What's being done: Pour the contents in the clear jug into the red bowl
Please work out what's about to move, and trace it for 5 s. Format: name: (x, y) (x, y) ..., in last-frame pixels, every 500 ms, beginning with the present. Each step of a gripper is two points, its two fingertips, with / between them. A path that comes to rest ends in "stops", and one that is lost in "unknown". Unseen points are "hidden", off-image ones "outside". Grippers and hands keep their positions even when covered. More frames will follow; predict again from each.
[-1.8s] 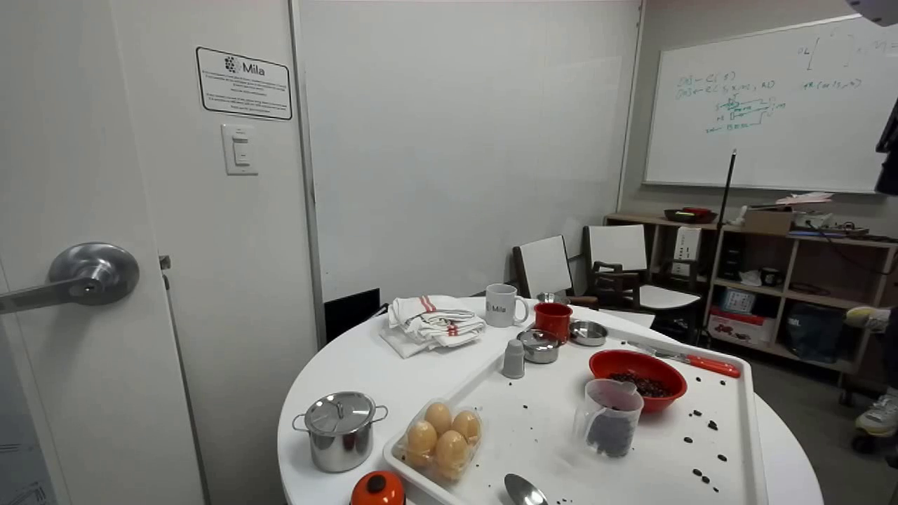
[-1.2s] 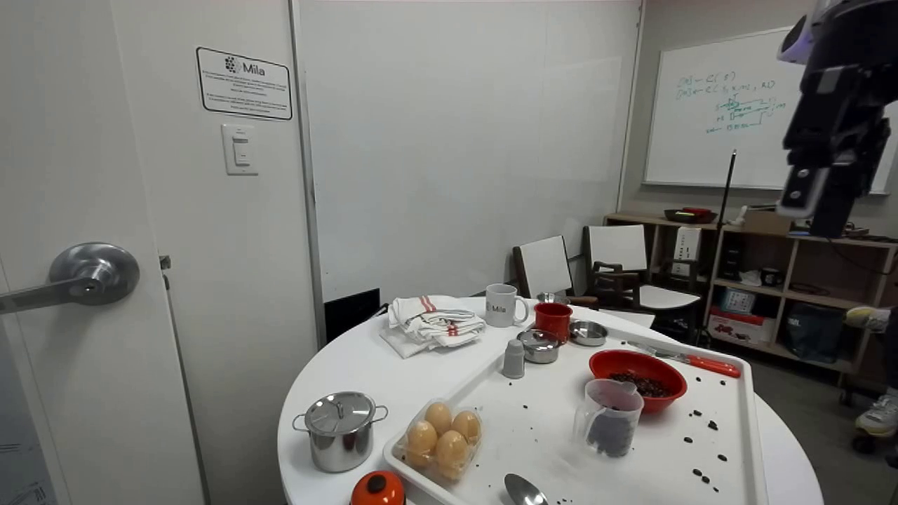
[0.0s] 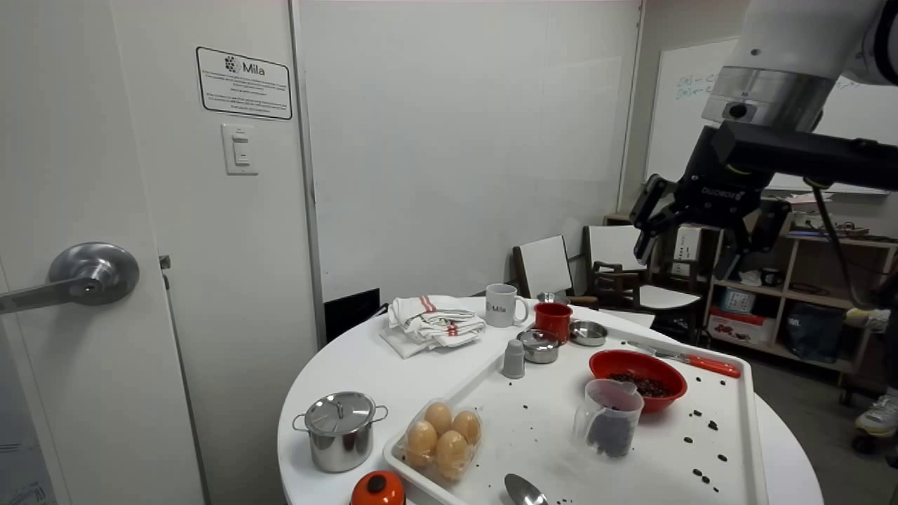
gripper: (711, 277)/(639, 262) (738, 276)/(660, 262) (734, 339)/(650, 327) (734, 353)/(654, 336) (705, 361)/(636, 335) (681, 386)/(611, 360) (672, 390)/(604, 364) (658, 398)/(599, 370) (628, 406)/(576, 378) (615, 419)/(568, 393) (596, 424)/(569, 409)

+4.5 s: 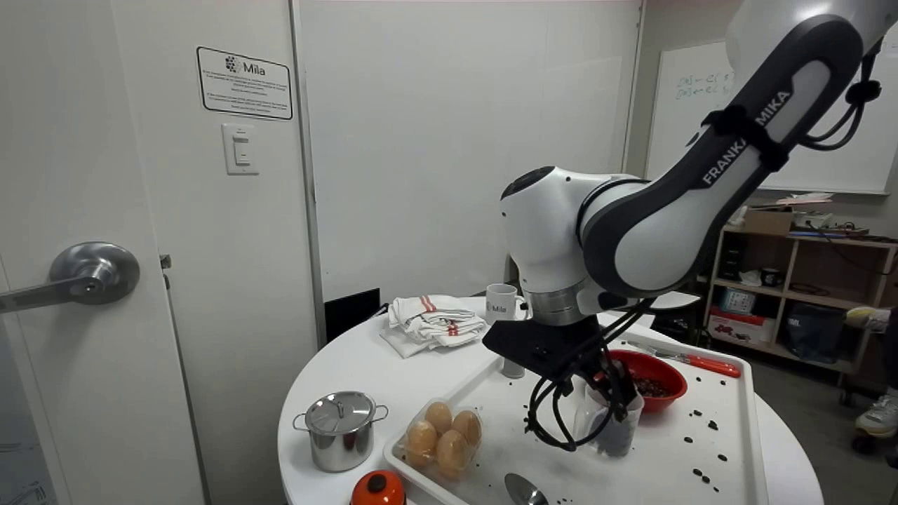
clear plastic jug: (609, 419) (608, 415) (608, 411) (622, 385) (638, 359) (650, 354) (661, 361) (657, 357) (647, 359) (637, 369) (636, 370)
gripper: (616, 418)/(568, 392) (597, 424)/(569, 408) (589, 417)/(576, 410) (596, 389)/(582, 384) (622, 358)/(607, 354) (644, 353)/(627, 350) (653, 361)/(636, 358) (646, 354)/(630, 353) (635, 344)/(620, 345) (631, 350)/(615, 351) (630, 352)/(614, 353)

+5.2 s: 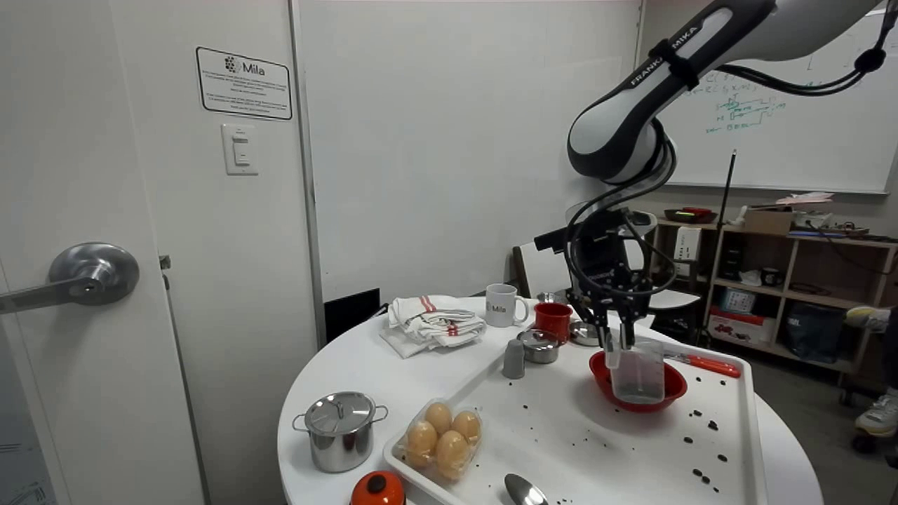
clear plastic jug: (636, 370) (623, 344) (630, 314) (652, 303) (674, 291) (687, 281) (687, 278) (682, 285) (676, 297) (681, 303) (676, 306)
gripper: (628, 352)/(612, 353) (614, 322)/(599, 325) (621, 288)/(607, 292) (650, 271)/(634, 276) (675, 255)/(658, 262) (686, 246)/(669, 253) (684, 239)/(668, 245) (674, 251)/(658, 258) (668, 262)/(653, 269) (672, 271)/(657, 278) (677, 269)/(662, 276)

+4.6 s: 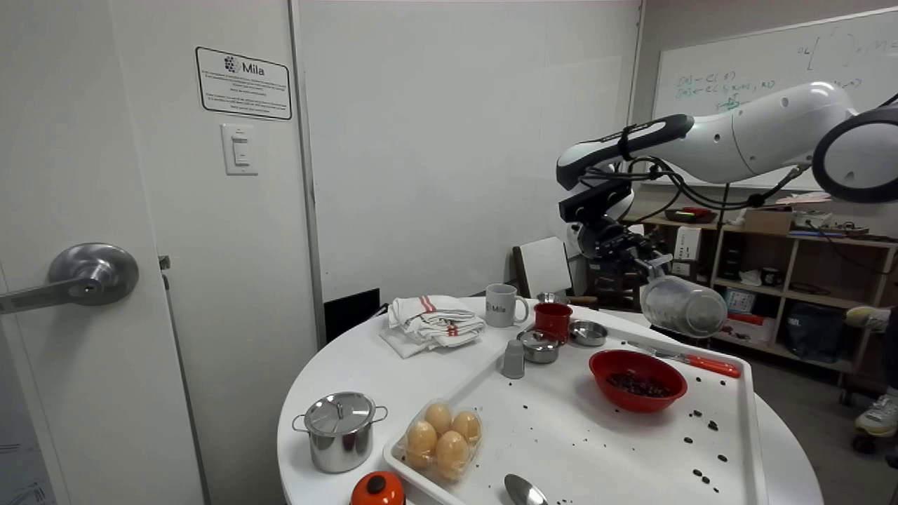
clear plastic jug: (682, 304) (674, 306) (667, 307) (653, 312) (613, 326) (586, 330) (555, 339) (533, 341) (538, 347) (548, 357) (555, 372)
gripper: (673, 271)/(659, 278) (679, 267)/(665, 274) (688, 256)/(674, 263) (645, 284)/(630, 291) (601, 310)/(588, 315) (577, 306)/(565, 311) (539, 329)/(529, 332) (506, 329)/(501, 327) (514, 337)/(511, 334) (524, 351)/(521, 347) (530, 363)/(528, 359)

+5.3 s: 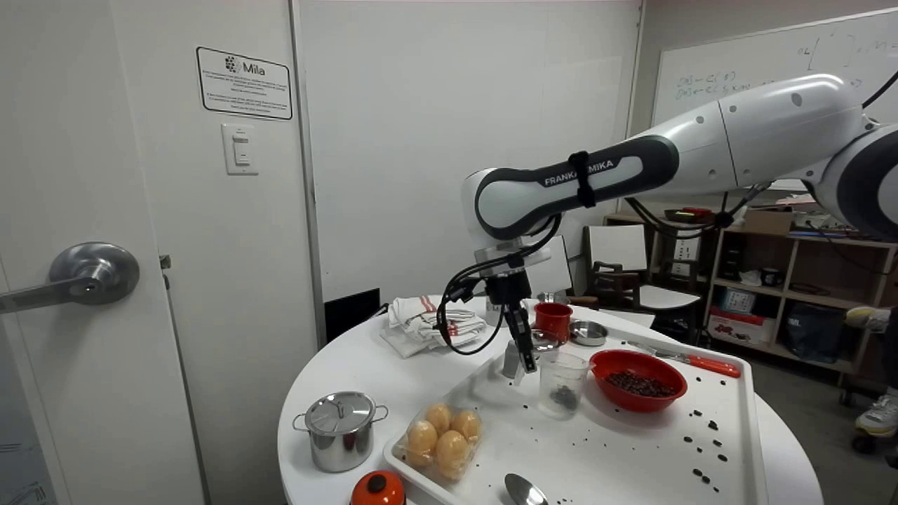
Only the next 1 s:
gripper: (534, 372)/(532, 367) (535, 373)/(529, 360) (525, 353)/(519, 343)

